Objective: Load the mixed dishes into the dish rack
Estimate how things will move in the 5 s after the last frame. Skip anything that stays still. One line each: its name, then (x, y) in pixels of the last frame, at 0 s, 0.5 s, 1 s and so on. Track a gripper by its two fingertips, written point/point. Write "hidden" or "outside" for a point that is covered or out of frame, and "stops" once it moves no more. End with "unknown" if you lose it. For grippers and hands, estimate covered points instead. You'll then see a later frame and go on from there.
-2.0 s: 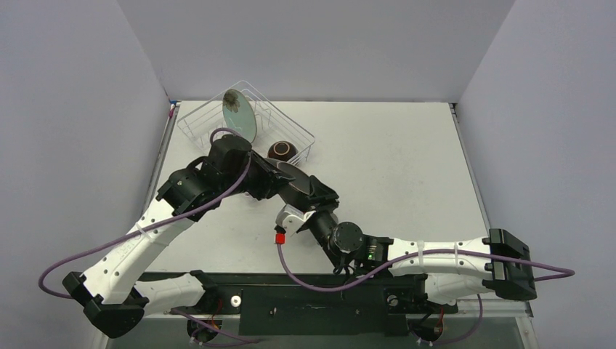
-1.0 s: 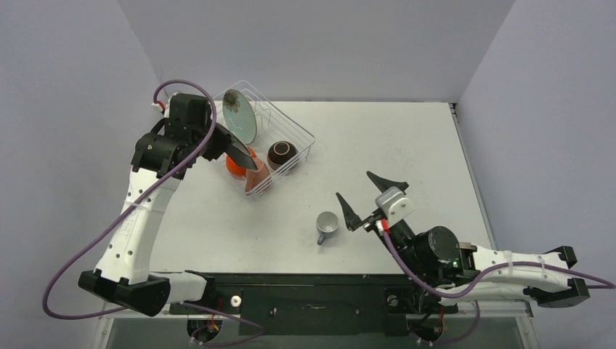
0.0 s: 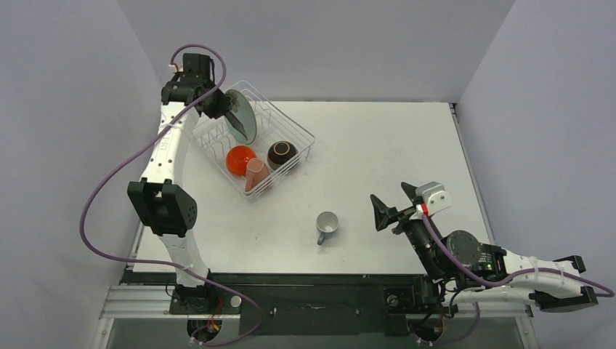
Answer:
robot's left gripper: (226, 110)/(229, 108) (226, 114)/(229, 112) (229, 121)/(232, 118) (228, 121)/(231, 118) (226, 121)/(237, 109) (221, 115)/(235, 100) (216, 109)/(233, 93) (216, 137)/(238, 124) (261, 178)/(281, 174) stops
robot's right gripper: (370, 194)/(399, 182) (369, 194)/(398, 182) (370, 194)/(398, 183) (370, 194)/(398, 183) (367, 196)/(395, 185) (369, 177)/(400, 173) (369, 169)/(397, 170) (347, 183)/(369, 184) (332, 205)/(351, 203) (331, 218)/(342, 214) (334, 210)/(337, 209)

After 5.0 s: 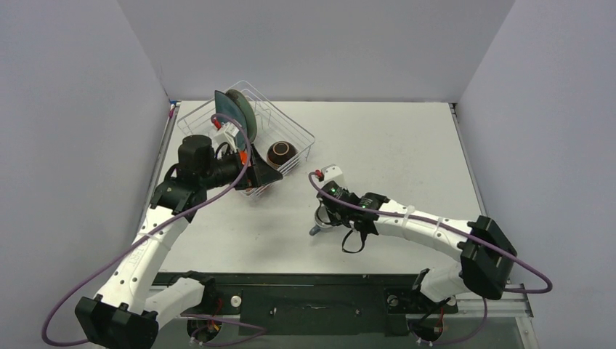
grey-blue mug: (324, 219) (322, 208) (319, 197) (320, 194) (321, 194) (319, 196) (319, 195) (309, 188) (282, 171) (240, 157) (205, 150)
robot's left gripper: (264, 177)/(282, 174) (289, 185)/(296, 178) (301, 184)/(304, 176) (317, 189)/(314, 180) (321, 194)/(318, 187) (321, 195)/(319, 189) (321, 194)/(320, 189) (321, 194)/(321, 189) (283, 172)/(287, 165) (229, 158)/(242, 148) (194, 157)/(204, 141)
robot's right gripper: (334, 212)/(337, 211) (339, 186)/(341, 185) (333, 186)/(334, 184) (337, 181)/(338, 179) (338, 180)/(339, 178) (332, 185)/(332, 183) (331, 185)/(332, 183) (326, 185)/(333, 175) (337, 179)/(350, 170) (356, 179)/(375, 175) (361, 173)/(383, 171)

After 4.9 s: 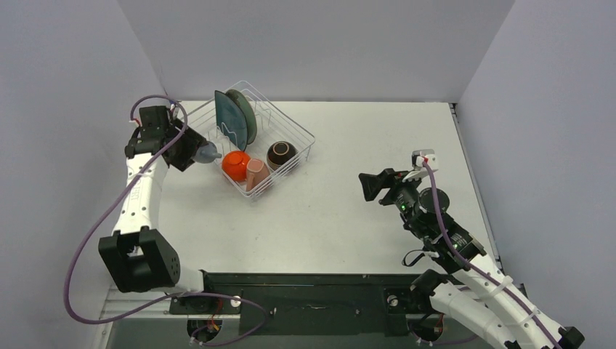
grey-blue mug: (205, 152) (203, 136) (202, 122) (202, 127) stops
robot's left gripper: (194, 159)/(205, 143) (189, 132)/(196, 115) (195, 130)/(200, 114) (196, 136)/(198, 120) (195, 134)/(197, 118) (199, 135)/(200, 119) (200, 135)/(201, 120) (200, 137)/(201, 116) (202, 137)/(205, 116) (185, 121)/(206, 105) (191, 118)/(211, 113)

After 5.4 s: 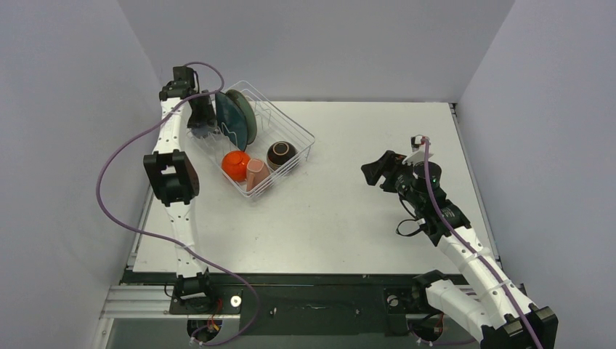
robot's left gripper: (197, 128)/(212, 124) (192, 130)/(199, 123) (186, 121)/(191, 116) (185, 126)/(200, 117) (180, 116)/(205, 111) (188, 112)/(214, 115) (190, 122)/(214, 125) (189, 123)/(212, 126) (197, 123)/(210, 125) (190, 119)/(203, 118) (183, 120)/(194, 115)

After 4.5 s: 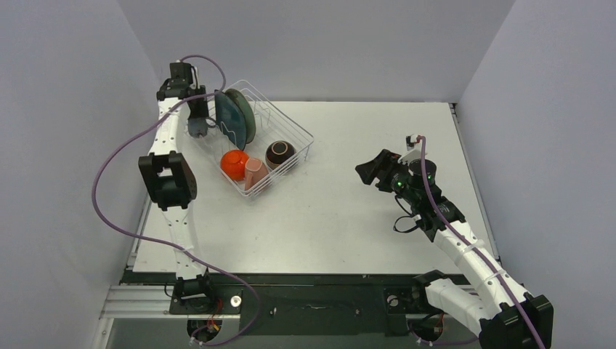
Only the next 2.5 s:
robot's left gripper: (189, 118)/(202, 117) (184, 120)/(195, 115) (194, 124)/(204, 119) (189, 129)/(209, 119) (187, 113)/(213, 102) (198, 105)/(229, 105)
robot's right gripper: (358, 167)/(375, 171) (357, 166)/(375, 170) (357, 166)/(375, 170) (359, 167)/(377, 171) (379, 155)/(404, 157) (427, 147)/(460, 151)

